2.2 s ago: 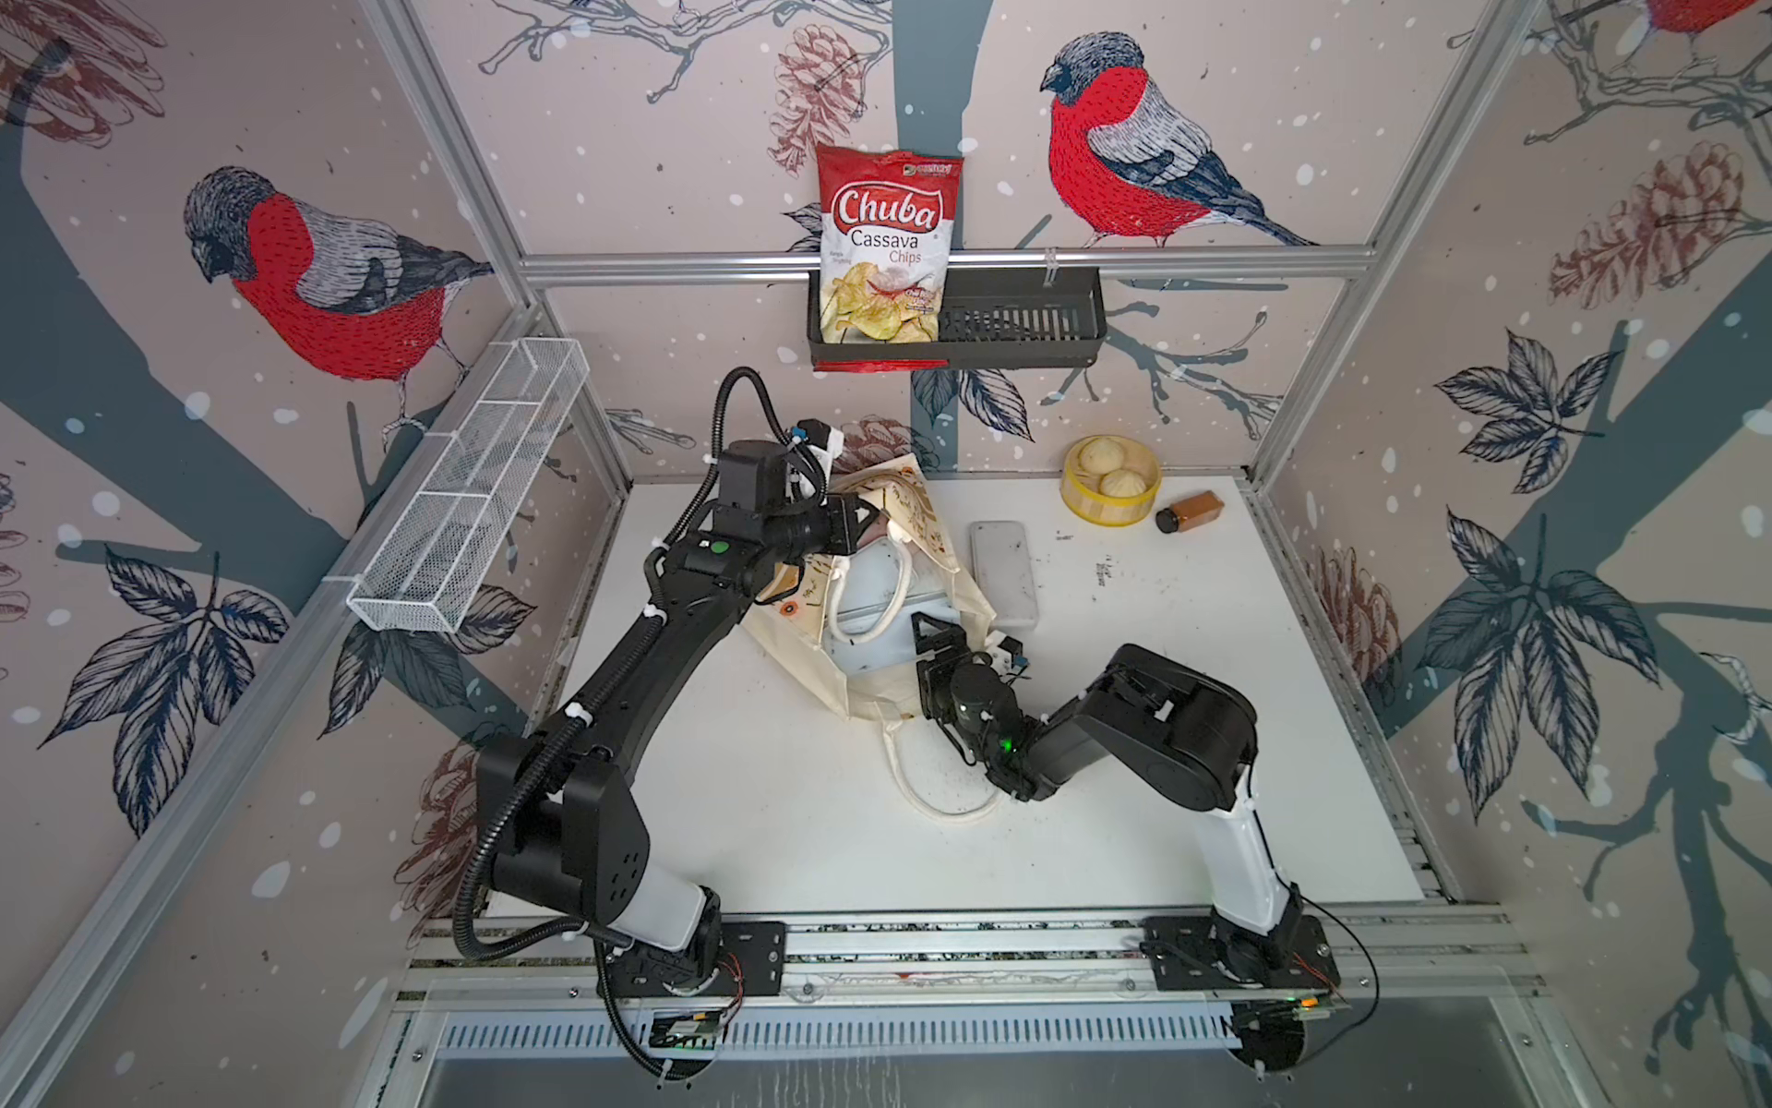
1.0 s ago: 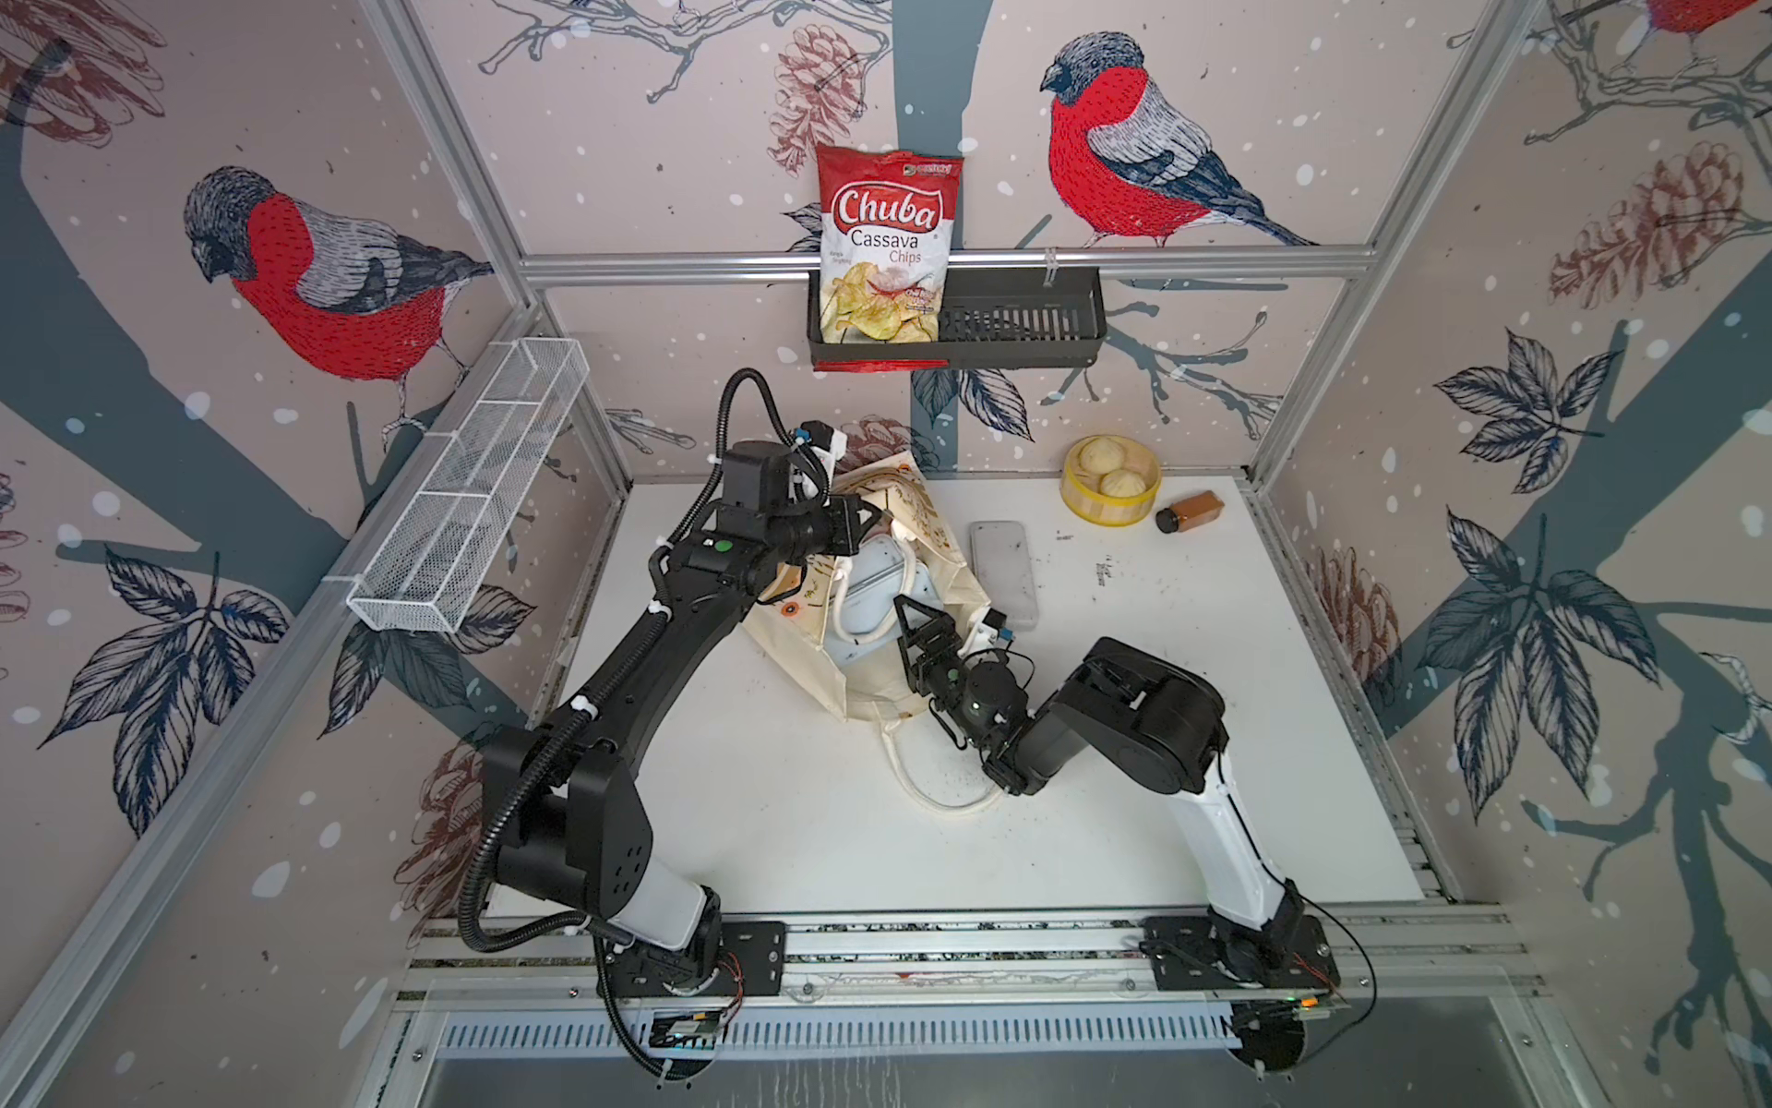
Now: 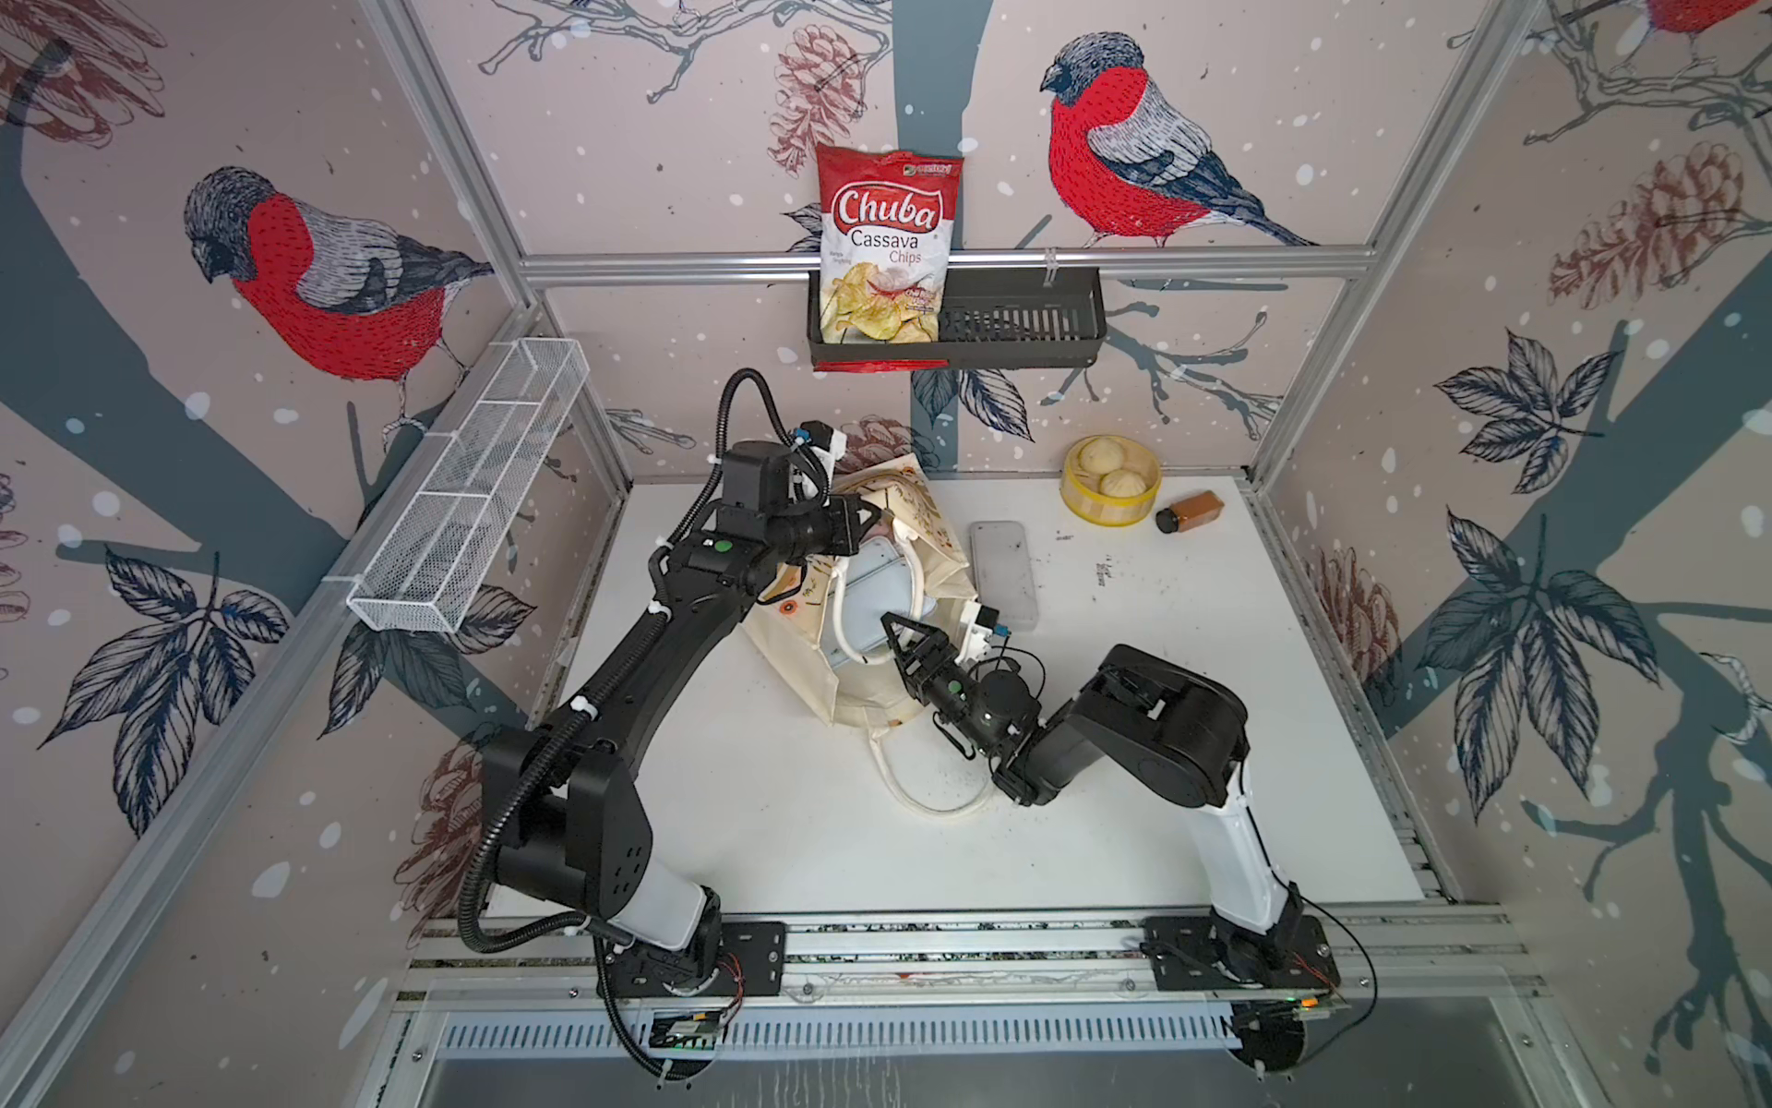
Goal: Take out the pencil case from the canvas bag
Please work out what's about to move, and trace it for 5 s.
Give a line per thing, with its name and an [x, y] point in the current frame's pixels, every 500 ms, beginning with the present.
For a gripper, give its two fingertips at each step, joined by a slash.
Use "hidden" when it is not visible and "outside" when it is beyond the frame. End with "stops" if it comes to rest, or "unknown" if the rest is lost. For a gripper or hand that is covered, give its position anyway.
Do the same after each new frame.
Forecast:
cream canvas tote bag: [861, 596] [862, 596] [864, 596] [867, 596] [867, 596] [867, 596] [867, 596] [879, 600] [899, 607] [919, 615] [911, 620]
light blue pencil case: [881, 596] [886, 601] [898, 613] [903, 615] [903, 615] [903, 615] [901, 615] [910, 613] [926, 609] [943, 605] [941, 616]
robot's right gripper: [883, 619]/[889, 637] [880, 610]/[891, 624] [898, 630]/[914, 650] [898, 635]/[918, 660] [897, 628]/[913, 652] [900, 637]/[909, 649] [897, 628]/[902, 634] [918, 632]/[922, 639] [909, 604]/[919, 611] [940, 558]/[956, 563] [911, 592]/[932, 590]

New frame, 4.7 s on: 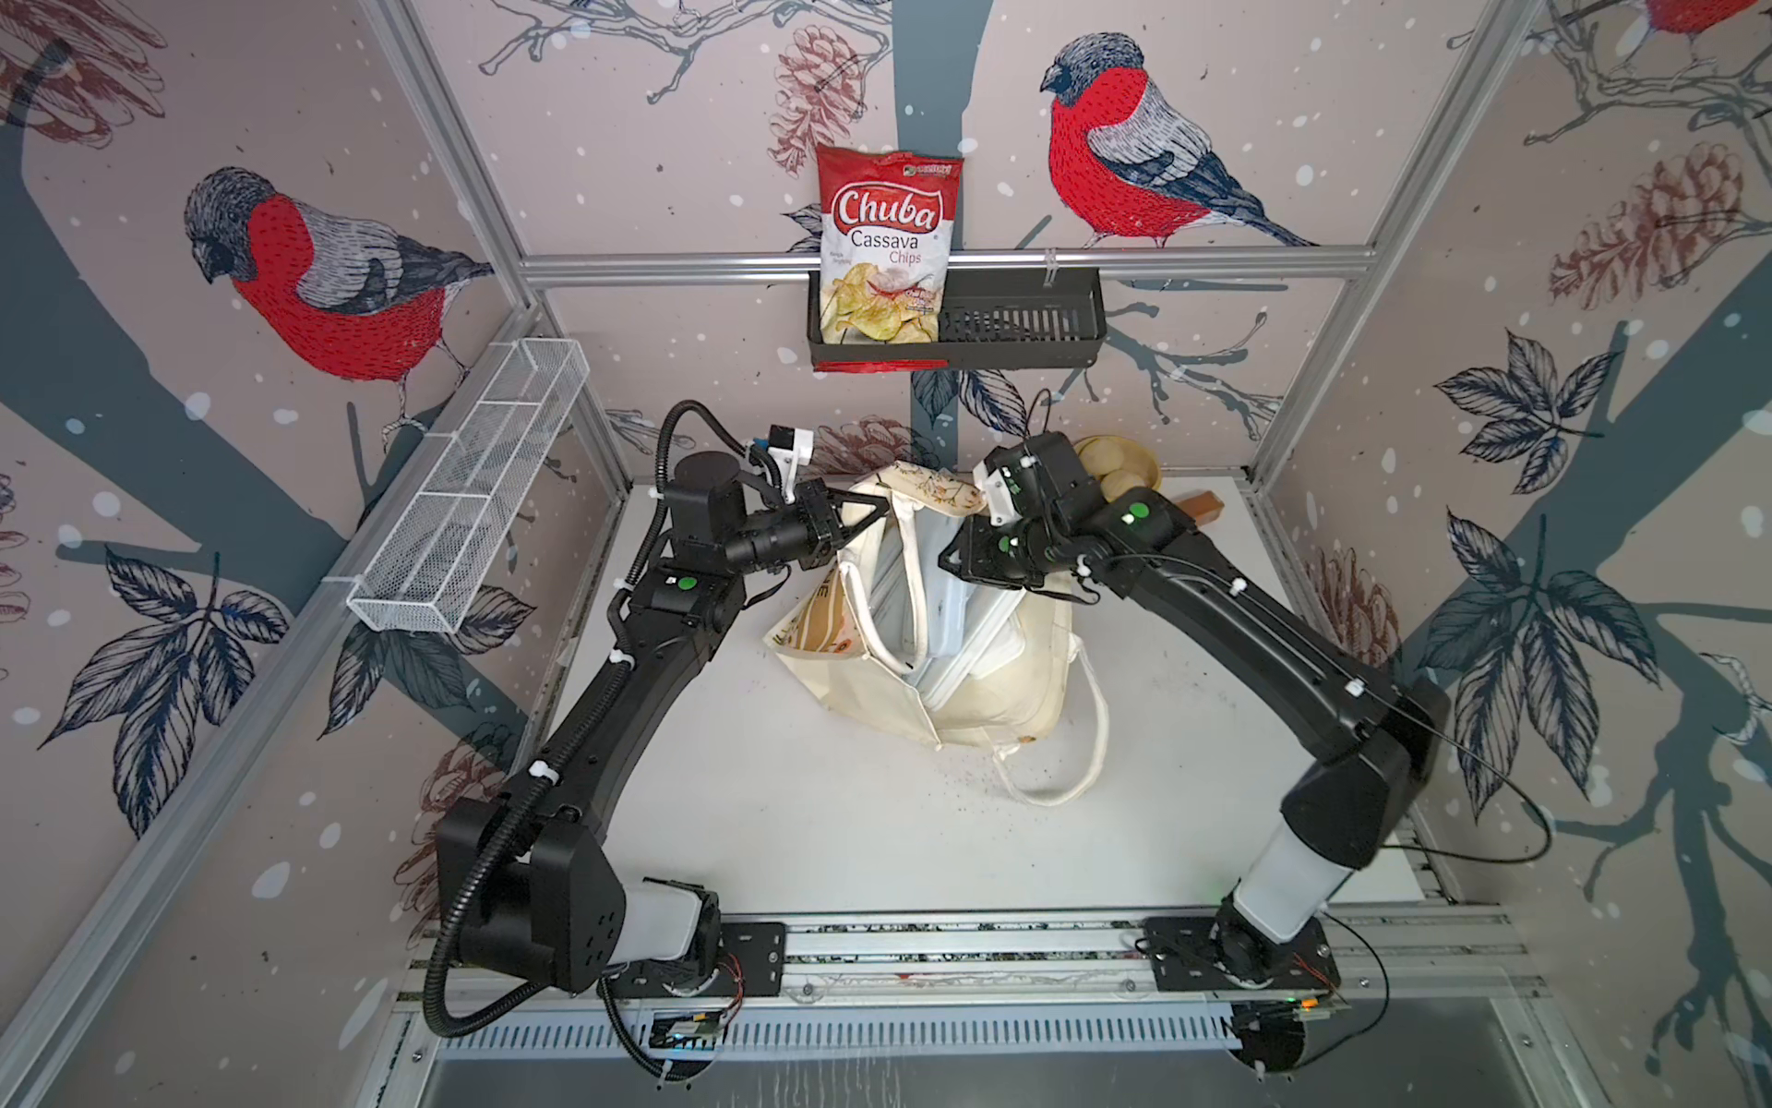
cream canvas tote bag: [927, 618] [900, 622] [881, 607] [863, 586] [848, 577] [839, 585] stops
light blue pencil case: [950, 604] [936, 625] [972, 588] [1020, 537] [1076, 526] [1128, 567] [1111, 572] [1086, 567] [1074, 566] stops
robot's left gripper: [887, 504]/[887, 503] [891, 520]/[891, 519] [852, 485]/[852, 484] [828, 465]/[829, 464] [819, 465]/[821, 464] [818, 481]/[820, 481] stops
robot's right gripper: [938, 562]/[957, 565] [912, 606]/[932, 603] [938, 594]/[957, 592] [1003, 538]/[1017, 540] [1111, 510]/[1127, 516] [1136, 558]/[1152, 564] [1117, 558]/[1133, 563] [1089, 555]/[1103, 561] [1079, 550]/[1091, 556] [1069, 554]/[1081, 561] [1080, 561]/[1107, 571]

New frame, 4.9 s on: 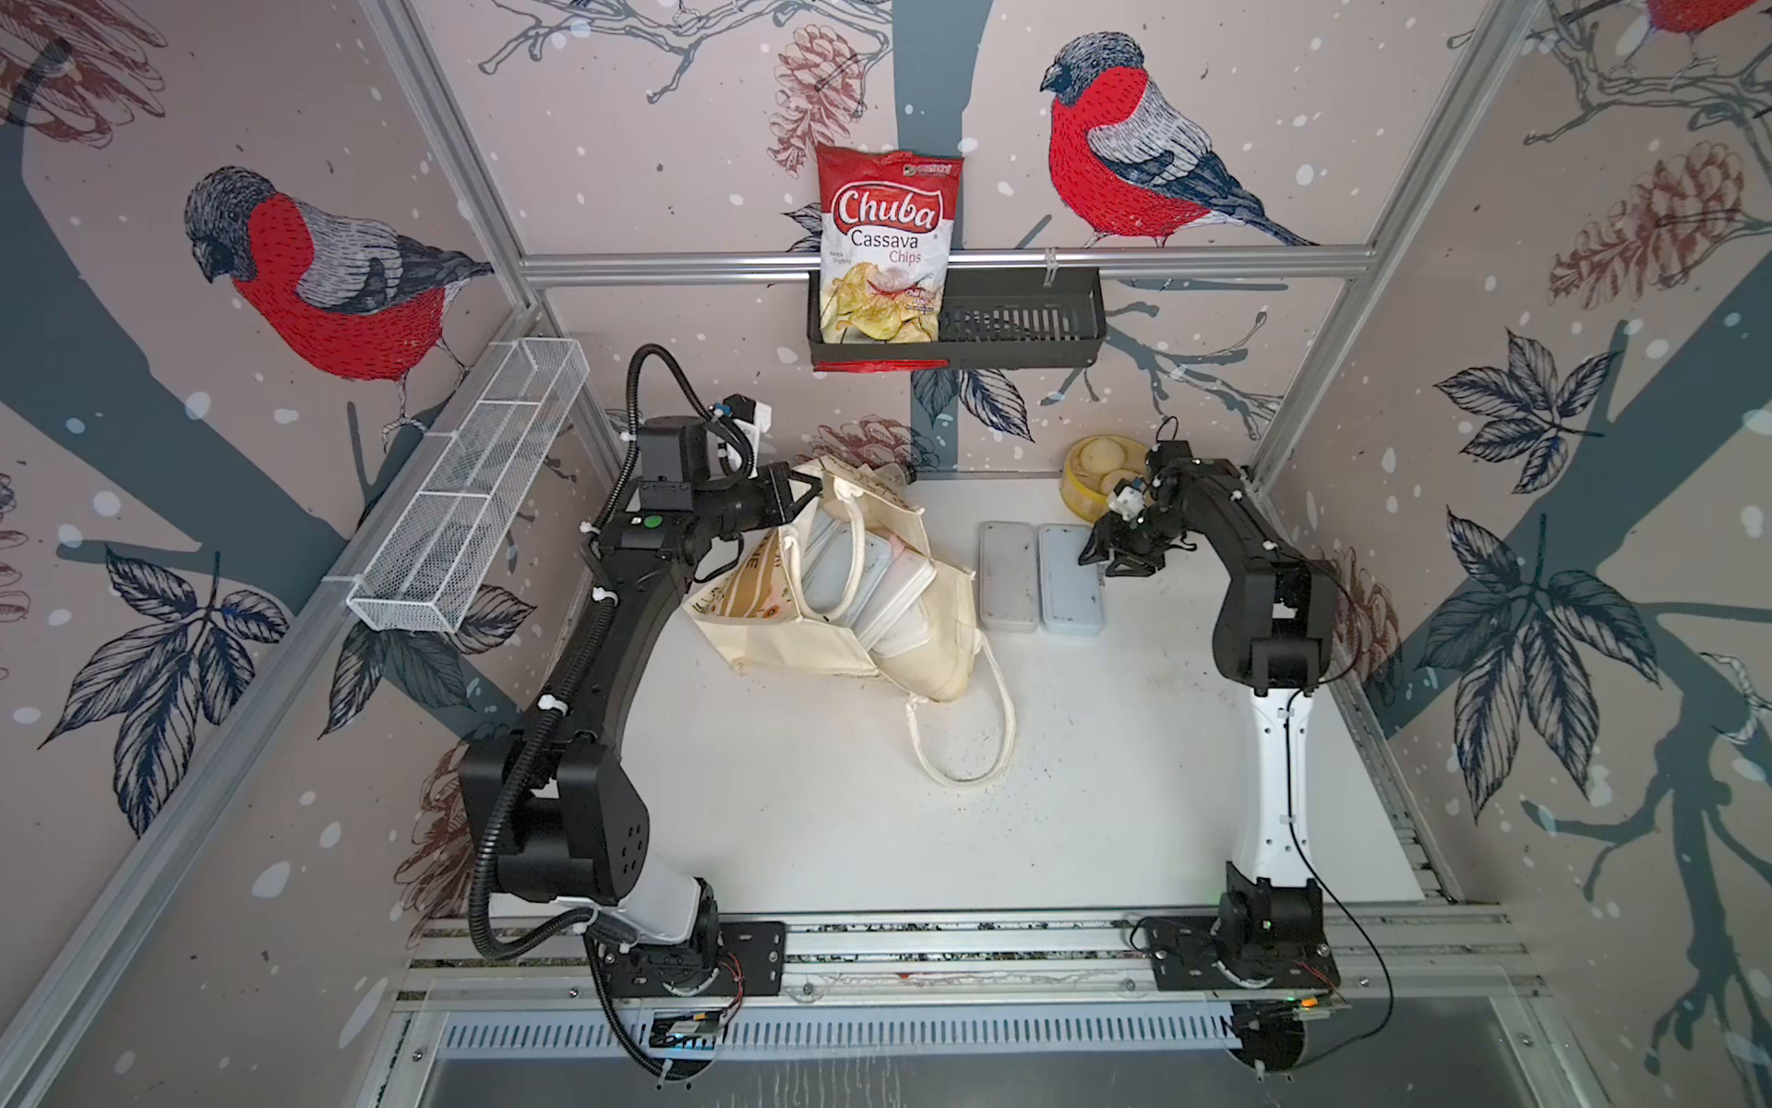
robot's right gripper: [1078, 562]/[1104, 573] [1089, 543]/[1120, 553] [1052, 495]/[1088, 502] [960, 499]/[999, 493] [857, 581]/[897, 547] [821, 622]/[854, 602] [867, 628]/[887, 626] [878, 614]/[894, 620] [864, 597]/[883, 607] stops

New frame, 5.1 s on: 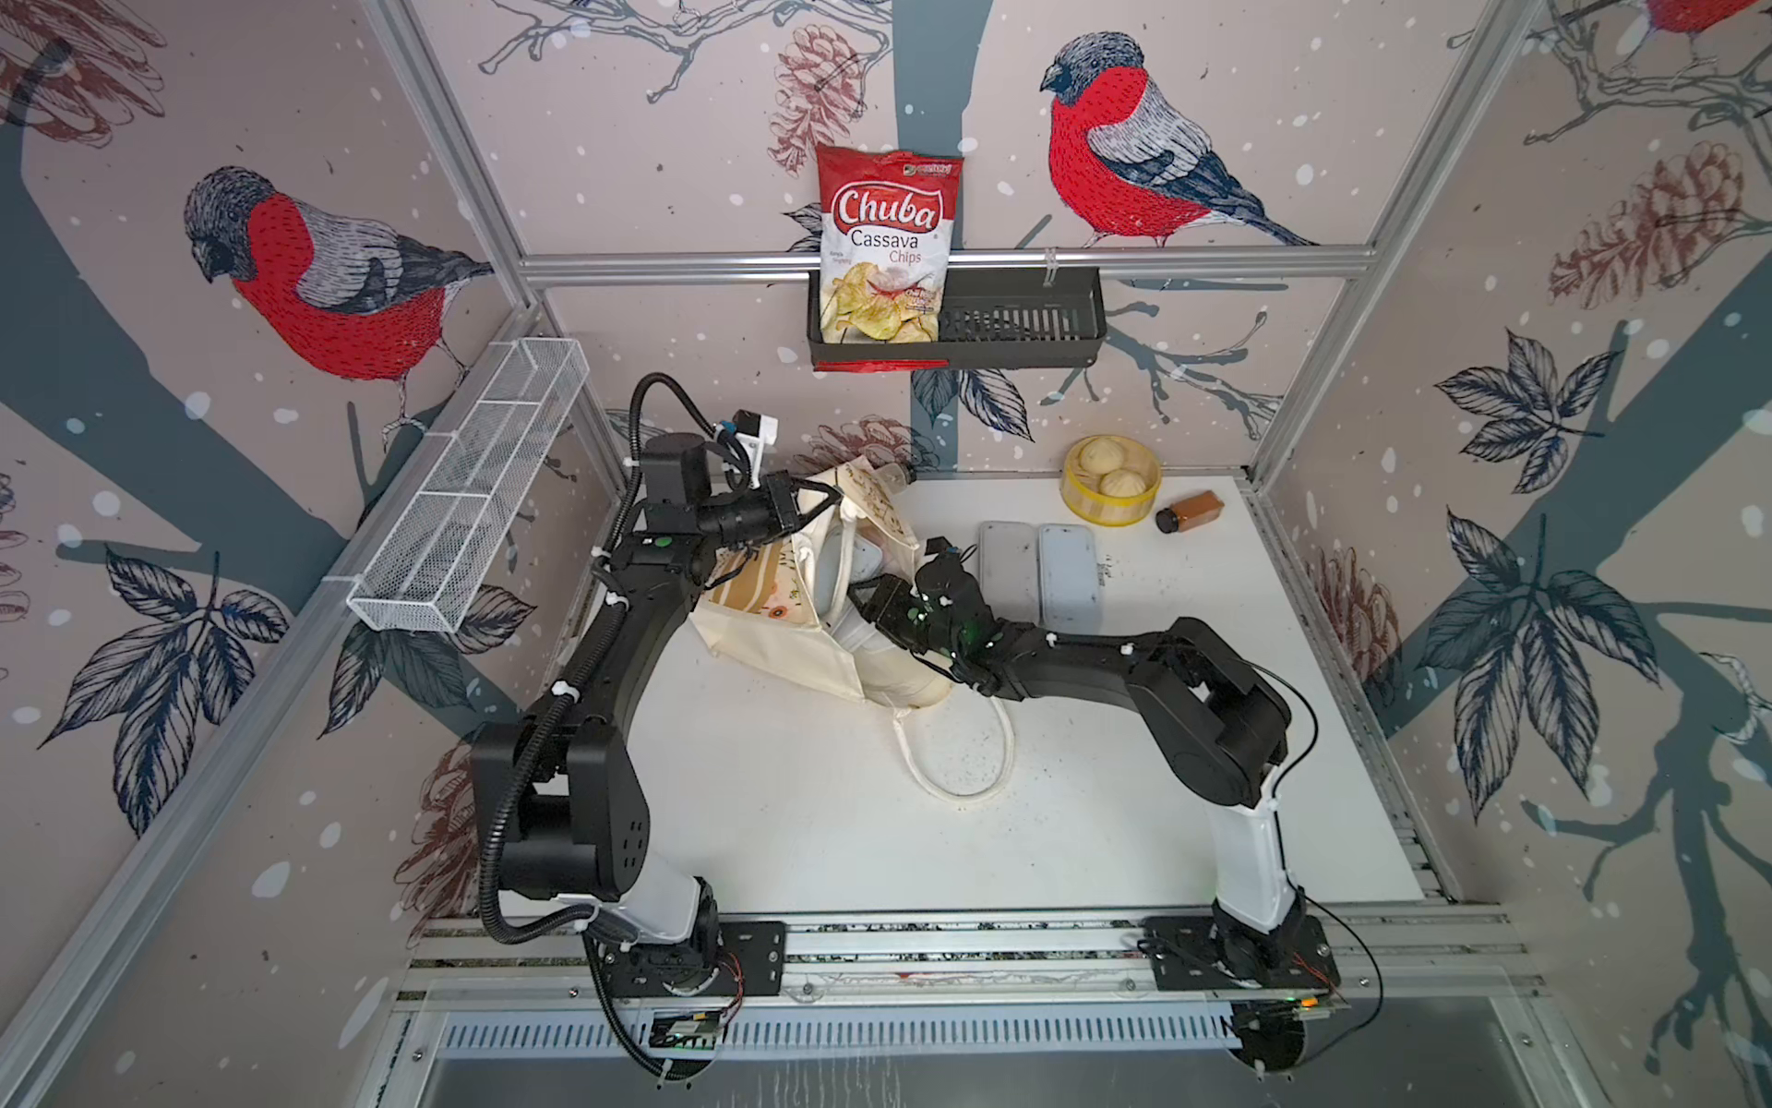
robot's left gripper: [838, 491]/[839, 491] [838, 491]/[839, 491] [839, 490]/[839, 490] [840, 492]/[841, 491] [841, 493]/[842, 492] [843, 494]/[844, 493] [845, 488]/[846, 487] [827, 444]/[828, 443] [813, 476]/[813, 474] [797, 472]/[797, 470] [785, 485]/[784, 483]
robot's right gripper: [847, 590]/[867, 607] [840, 586]/[862, 605] [855, 575]/[879, 598] [841, 577]/[860, 602] [831, 580]/[845, 610] [841, 584]/[861, 615] [856, 592]/[880, 616] [874, 548]/[910, 563] [905, 611]/[934, 614] [878, 661]/[910, 661] [876, 636]/[909, 647]

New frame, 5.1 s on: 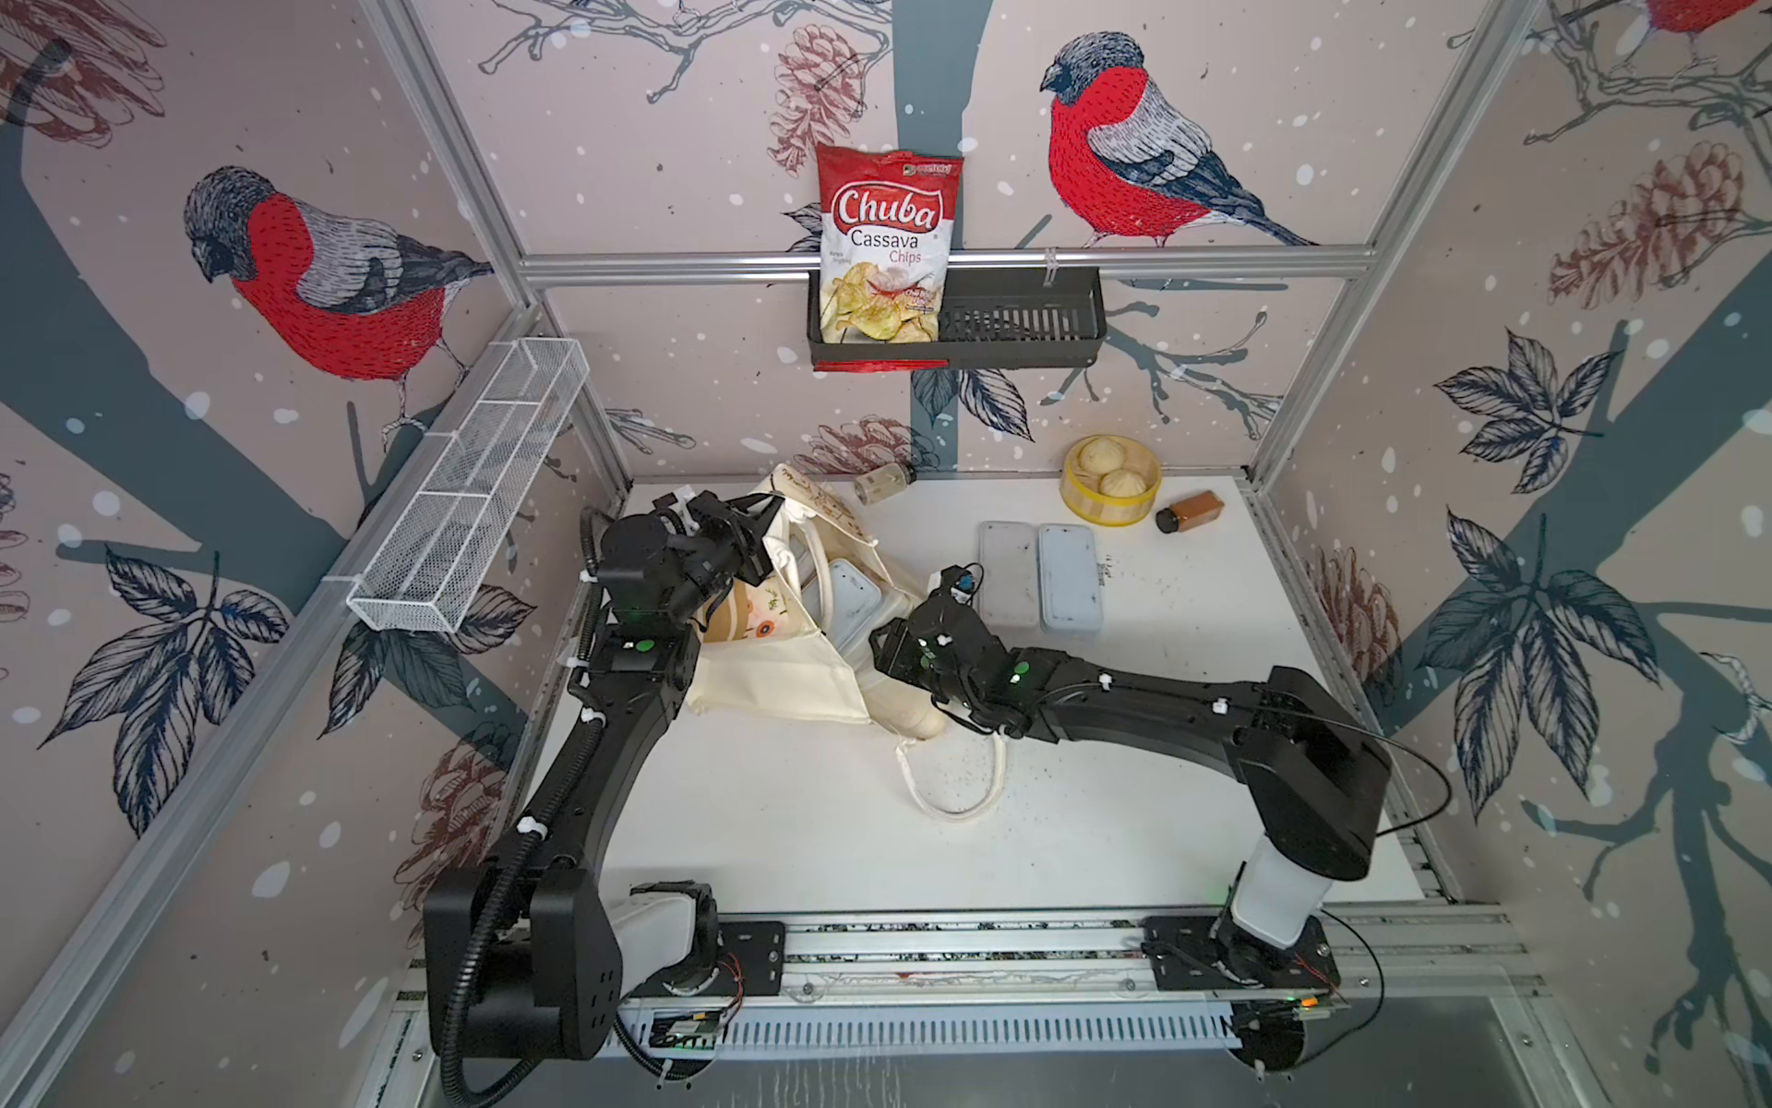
cream canvas tote bag: [808, 615] [817, 618] [820, 618] [824, 617] [838, 600] stops
robot's left gripper: [785, 488]/[784, 486] [789, 492]/[788, 490] [788, 490]/[787, 488] [789, 489]/[788, 487] [770, 478]/[769, 477] [773, 481]/[774, 480] [797, 533]/[798, 532] stops
robot's right gripper: [871, 637]/[904, 649] [879, 652]/[915, 658] [953, 705]/[993, 711] [941, 694]/[954, 696] [947, 658]/[949, 658] [933, 600]/[934, 600] [903, 589]/[926, 593] [862, 573]/[903, 568] [872, 605]/[908, 613] [886, 600]/[917, 609] [916, 593]/[927, 596]

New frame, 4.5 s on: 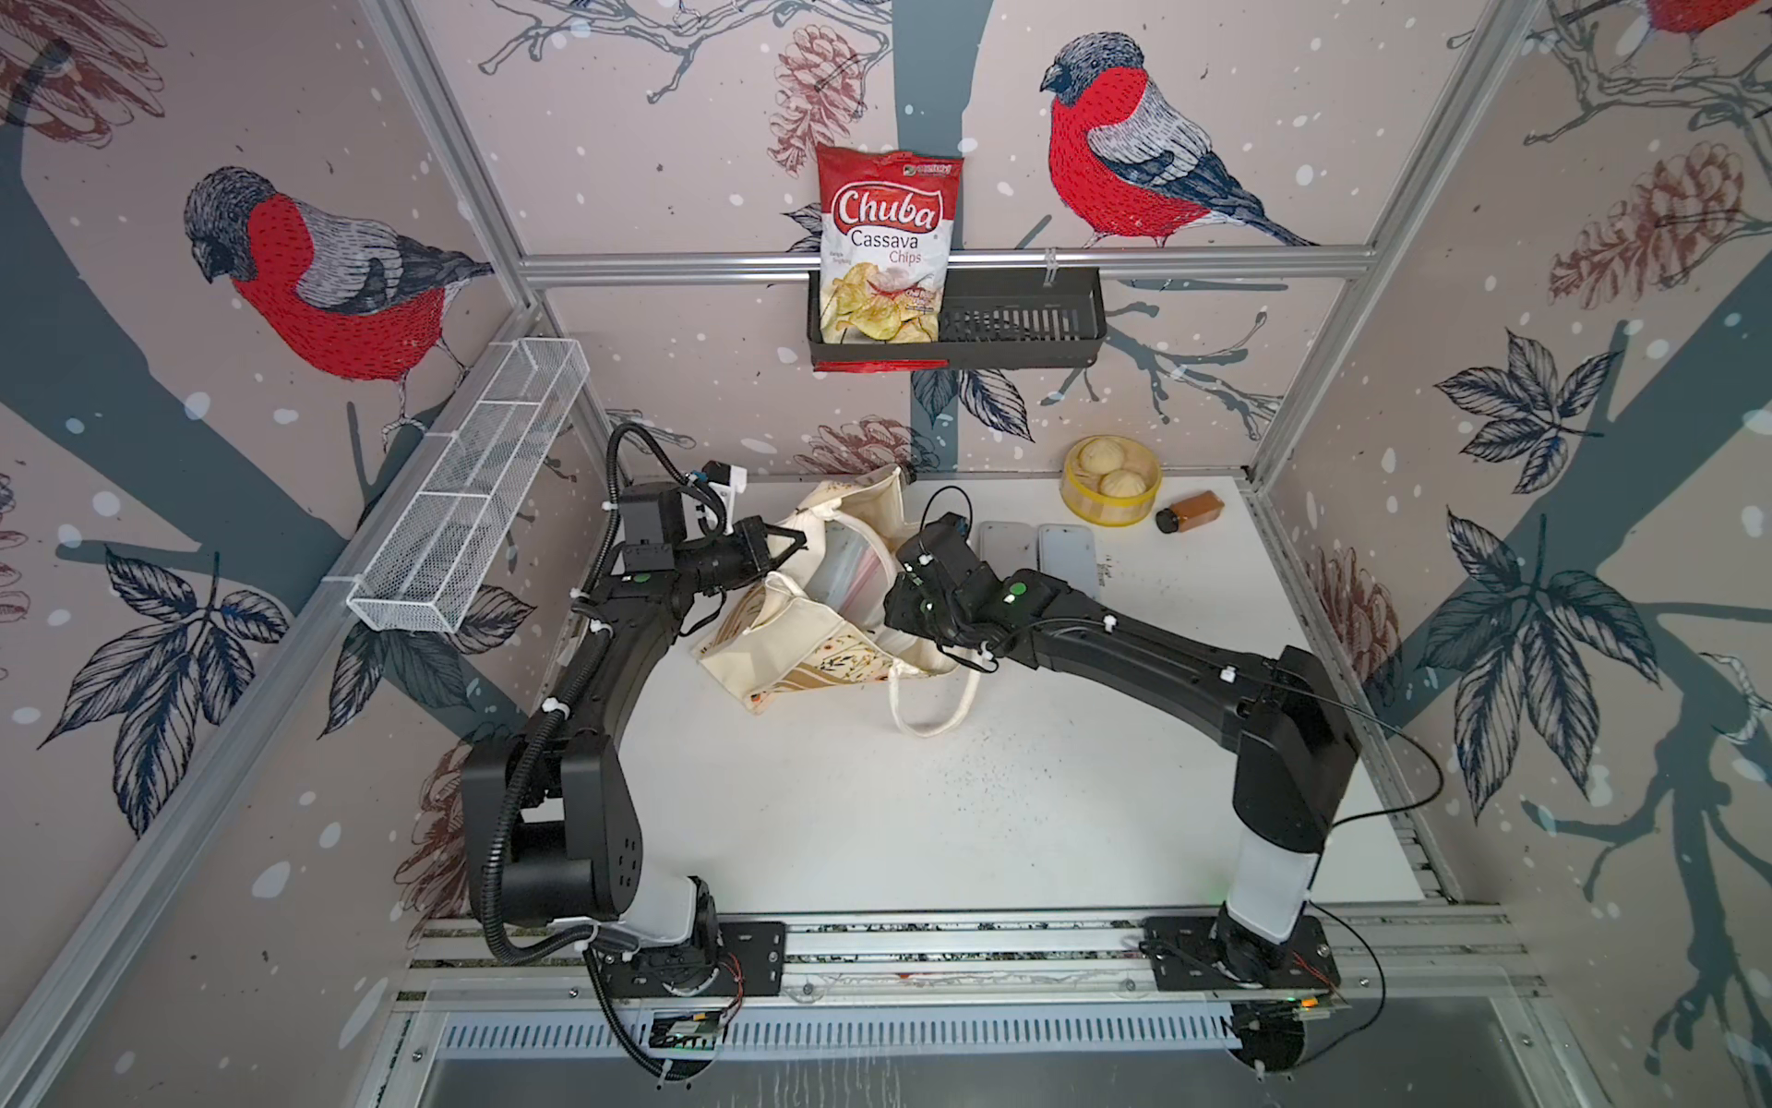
robot's left gripper: [802, 538]/[803, 538] [802, 539]/[804, 539] [802, 539]/[804, 538] [805, 540]/[806, 539] [807, 541]/[808, 541] [815, 536]/[816, 535] [820, 526]/[820, 525] [823, 503]/[823, 502] [819, 511]/[820, 510] [808, 532]/[810, 532] [810, 533]/[812, 533]
robot's right gripper: [886, 600]/[917, 609] [916, 593]/[927, 596] [887, 592]/[911, 600] [884, 589]/[914, 601] [883, 580]/[912, 596] [910, 569]/[927, 579] [892, 573]/[914, 584] [871, 584]/[900, 596] [871, 586]/[901, 597] [879, 599]/[914, 604] [859, 561]/[894, 566]

